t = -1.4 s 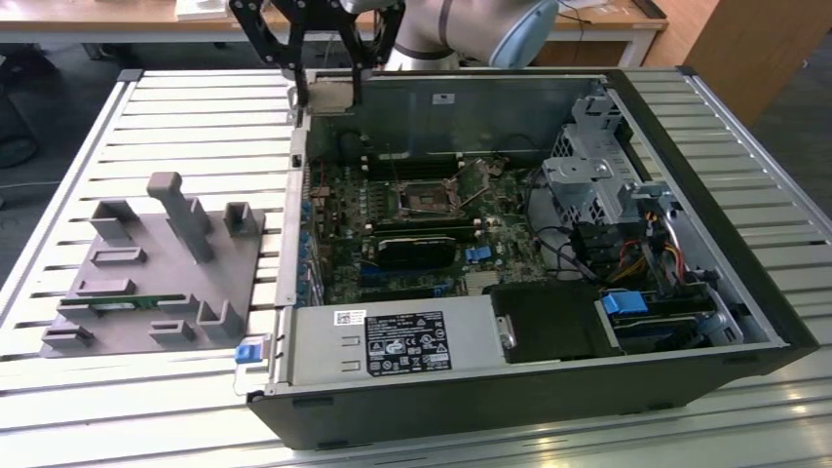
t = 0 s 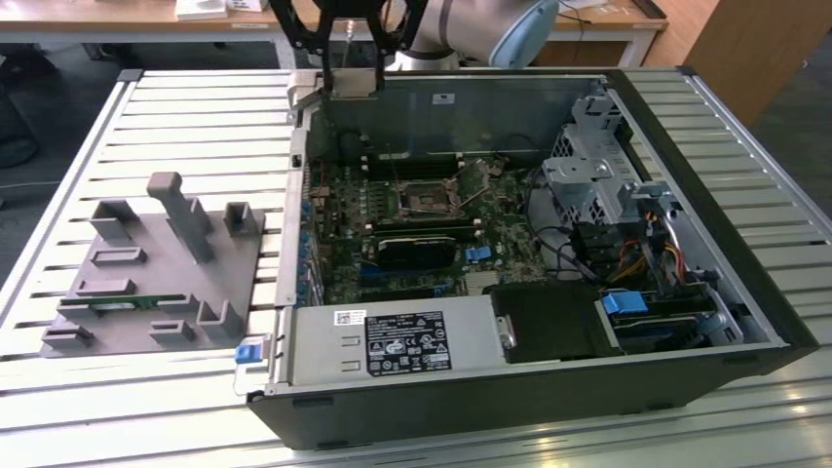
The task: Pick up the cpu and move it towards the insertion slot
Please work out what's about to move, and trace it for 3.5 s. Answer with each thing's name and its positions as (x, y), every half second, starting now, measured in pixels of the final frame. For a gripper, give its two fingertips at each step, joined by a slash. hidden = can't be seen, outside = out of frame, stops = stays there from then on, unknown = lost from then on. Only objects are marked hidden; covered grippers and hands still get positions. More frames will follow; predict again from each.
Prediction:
silver square CPU: (354, 82) (364, 78) (375, 75) (387, 73) (399, 72) (414, 71) (427, 70) (438, 69)
gripper: (377, 84)/(333, 83) (387, 79)/(344, 79) (397, 76)/(355, 76) (407, 73)/(366, 73) (420, 72)/(379, 72) (435, 72)/(394, 72) (450, 71)/(410, 72) (457, 71)/(417, 72)

